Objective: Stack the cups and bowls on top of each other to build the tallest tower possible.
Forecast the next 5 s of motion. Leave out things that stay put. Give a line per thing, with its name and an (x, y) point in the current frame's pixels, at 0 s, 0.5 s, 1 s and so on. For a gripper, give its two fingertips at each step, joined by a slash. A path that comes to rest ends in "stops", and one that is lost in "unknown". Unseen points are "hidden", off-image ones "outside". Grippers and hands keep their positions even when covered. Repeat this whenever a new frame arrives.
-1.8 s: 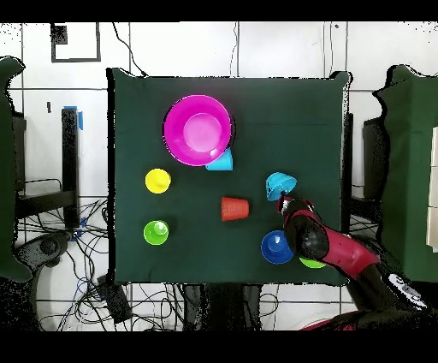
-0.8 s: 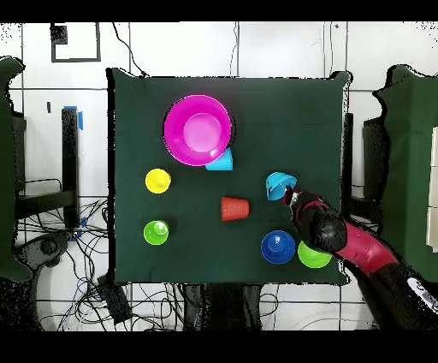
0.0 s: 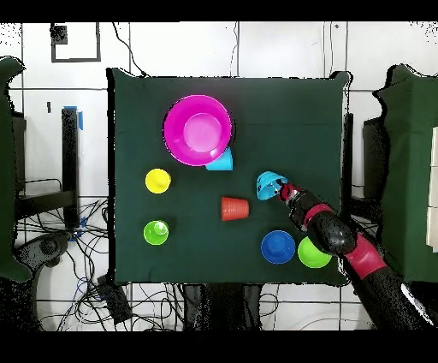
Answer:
light blue bowl: (272, 186) (257, 168) (250, 162) (252, 164) (246, 169) (228, 173) (241, 178) (236, 188) (237, 194) (247, 192) (253, 190)
light blue cup: (219, 160) (219, 160) (217, 161) (217, 161) (216, 161) (201, 166) stops
red cup: (235, 209) (235, 209) (235, 209) (235, 209) (235, 209) (235, 209) (235, 209) (236, 220) (238, 232) (242, 245) (246, 251)
gripper: (278, 175)/(286, 178) (264, 170)/(274, 171) (265, 171)/(265, 171) (269, 166)/(269, 166) (262, 169)/(262, 169) (243, 173)/(243, 173) (257, 181)/(257, 181) (252, 196)/(252, 196) (250, 196)/(250, 196) (264, 196)/(264, 196) (269, 195)/(269, 195)

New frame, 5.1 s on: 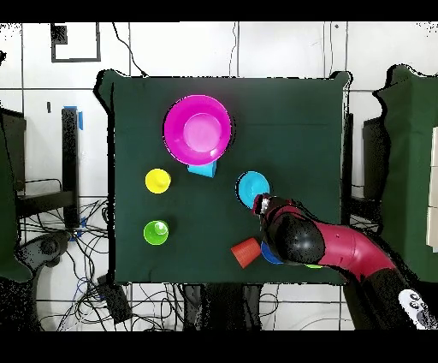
light blue bowl: (254, 190) (256, 190) (244, 197) (229, 195) (223, 192) (221, 195) (221, 193) (213, 198) (202, 207) (197, 206) (194, 206)
red cup: (246, 251) (244, 250) (242, 245) (240, 241) (240, 241) (240, 241) (240, 241) hidden hidden hidden (240, 241)
gripper: (269, 194)/(269, 194) (271, 194)/(271, 194) (259, 200)/(259, 200) (242, 198)/(242, 198) (234, 194)/(234, 194) (232, 202)/(232, 202) (233, 199)/(233, 199) (224, 207)/(224, 207) (213, 218)/(213, 218) (206, 217)/(206, 217) (204, 214)/(204, 214)

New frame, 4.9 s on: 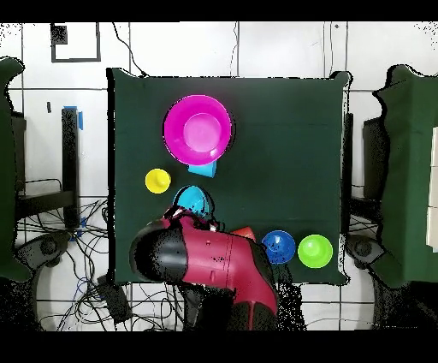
light blue bowl: (192, 204) (200, 212) (229, 210) (233, 204) (235, 199) hidden hidden (234, 156) (221, 141) (210, 125) (207, 117)
gripper: (203, 214)/(203, 214) (212, 224)/(212, 224) (240, 221)/(240, 221) (248, 207)/(248, 207) (248, 208)/(248, 208) (251, 203)/(251, 203) (259, 182)/(259, 182) (251, 159)/(251, 159) (231, 142)/(231, 142) (220, 129)/(220, 129) (217, 119)/(217, 119)

